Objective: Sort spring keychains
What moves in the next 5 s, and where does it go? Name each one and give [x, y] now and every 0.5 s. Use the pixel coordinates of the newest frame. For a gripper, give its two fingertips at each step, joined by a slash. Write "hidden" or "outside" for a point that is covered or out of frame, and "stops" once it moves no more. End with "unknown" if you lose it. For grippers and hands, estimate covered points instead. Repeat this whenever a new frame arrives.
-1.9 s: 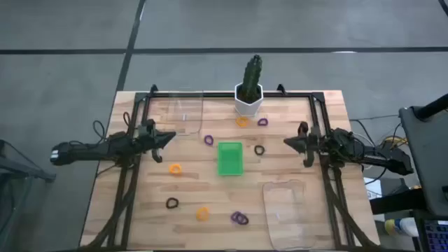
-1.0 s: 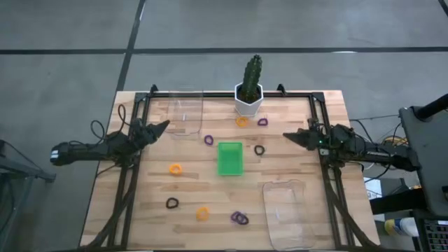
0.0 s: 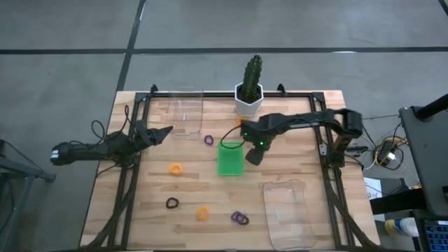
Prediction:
robot's left gripper: [175, 129]/[175, 129] [175, 129]/[175, 129] [174, 127]/[174, 127] [174, 127]/[174, 127] [174, 128]/[174, 128] [174, 128]/[174, 128] [174, 128]/[174, 128] [174, 129]/[173, 129] [176, 144]/[177, 144] [180, 184]/[183, 190] [173, 205]/[177, 214]
robot's right gripper: [256, 158]/[259, 152] [259, 157]/[262, 152] [261, 156]/[262, 154] [263, 155]/[263, 155] [274, 183]/[274, 183] [286, 213]/[286, 213] [285, 216]/[286, 216] [284, 221]/[288, 212] [274, 215]/[279, 207] [271, 216]/[276, 207] [271, 216]/[276, 208]

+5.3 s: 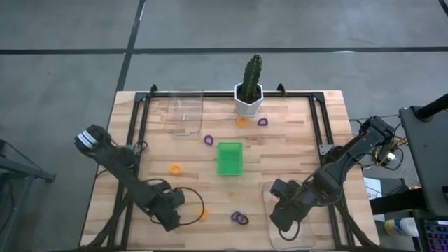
black spring keychain: hidden hidden [182, 199] [194, 190] [205, 198] [212, 201] [219, 203] [244, 211] [280, 219] hidden hidden
robot's left gripper: [172, 205]/[175, 214] [172, 206]/[173, 209] [182, 206]/[182, 206] [193, 198]/[193, 198] [203, 206]/[203, 206] [217, 208]/[217, 208] [218, 204]/[217, 205] [209, 184]/[206, 193] [208, 180]/[205, 190] stops
robot's right gripper: [271, 217]/[275, 208] [270, 217]/[275, 208] [265, 221]/[269, 212] [243, 212]/[242, 199] [227, 197]/[226, 183] [215, 203]/[214, 189] [213, 198]/[213, 197] [236, 208]/[236, 208] [282, 219]/[282, 218] [293, 213]/[293, 213] [286, 208]/[289, 205]

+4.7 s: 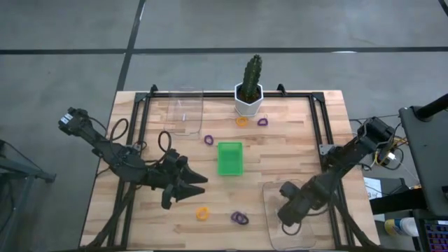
purple spring keychain: [238, 217] [238, 217] [238, 217] hidden hidden hidden hidden hidden hidden [223, 209] [226, 211]
robot's left gripper: [208, 180]/[205, 190] [207, 182]/[206, 191] [214, 193]/[215, 203] [227, 206]/[227, 218] [237, 219]/[235, 231] [236, 216]/[235, 226] [232, 216]/[231, 216] [226, 205]/[226, 206] [221, 218]/[220, 219] [221, 216]/[221, 216] [224, 213]/[222, 215]
robot's right gripper: [290, 210]/[290, 210] [281, 212]/[286, 207] [259, 211]/[261, 202] [260, 205]/[261, 195] [260, 205]/[261, 195] [260, 205]/[261, 195] [260, 205]/[261, 196] [258, 200]/[259, 190] [239, 200]/[238, 188] [229, 213]/[226, 201] [225, 213]/[224, 212]

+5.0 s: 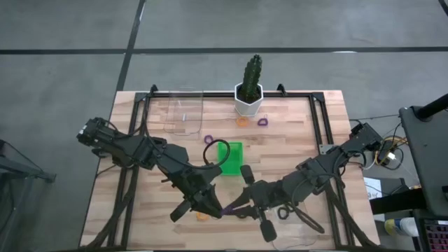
purple spring keychain: [226, 211] [223, 196] hidden hidden hidden hidden hidden hidden [227, 169] stops
robot's left gripper: [224, 213]/[222, 215] [212, 170]/[210, 181] [197, 138]/[199, 149] [197, 138]/[198, 150] [194, 139]/[196, 150] [195, 133]/[198, 144] [193, 164]/[195, 174] [200, 189]/[202, 198] [199, 199]/[201, 207] [199, 205]/[201, 214] [200, 206]/[200, 206]
robot's right gripper: [225, 213]/[224, 212] [225, 198]/[225, 198] [232, 157]/[232, 157] [231, 159]/[231, 159] [229, 164]/[232, 159] [226, 164]/[233, 155] [237, 159]/[243, 149] [244, 168]/[249, 157] stops

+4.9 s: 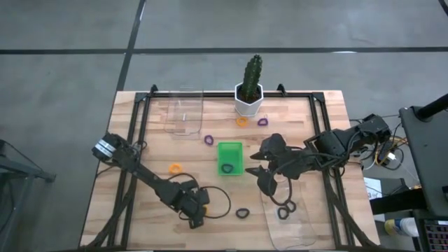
orange spring keychain: [202, 211] [204, 186] [197, 148] [196, 144] [190, 137] hidden hidden [182, 128] stops
robot's left gripper: [199, 206]/[200, 207] [201, 185]/[201, 185] [193, 147]/[193, 147] [191, 141]/[191, 141] [188, 137]/[188, 137] [173, 115]/[173, 115] [173, 115]/[173, 115] [177, 119]/[180, 121] [178, 123]/[183, 126] [177, 161]/[181, 165] [174, 169]/[178, 173]
robot's right gripper: [246, 170]/[251, 158] [242, 168]/[246, 157] [221, 159]/[225, 149] [201, 142]/[206, 135] [198, 145]/[202, 138] [201, 157]/[204, 148] [202, 158]/[205, 149] [202, 159]/[205, 150] [210, 155]/[212, 144] [219, 152]/[220, 141] [220, 155]/[220, 144]

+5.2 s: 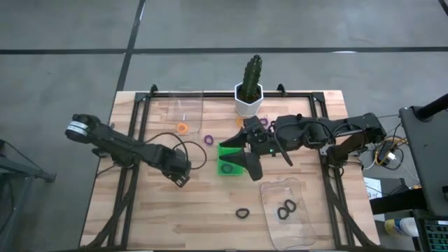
robot's left gripper: [173, 172]/[177, 176] [172, 176]/[175, 179] [184, 176]/[184, 176] [177, 172]/[180, 176] [179, 177]/[179, 177] [183, 165]/[183, 166] [171, 162]/[175, 168] [170, 164]/[174, 169] [183, 172]/[183, 172] [197, 132]/[197, 132] [187, 109]/[187, 109]

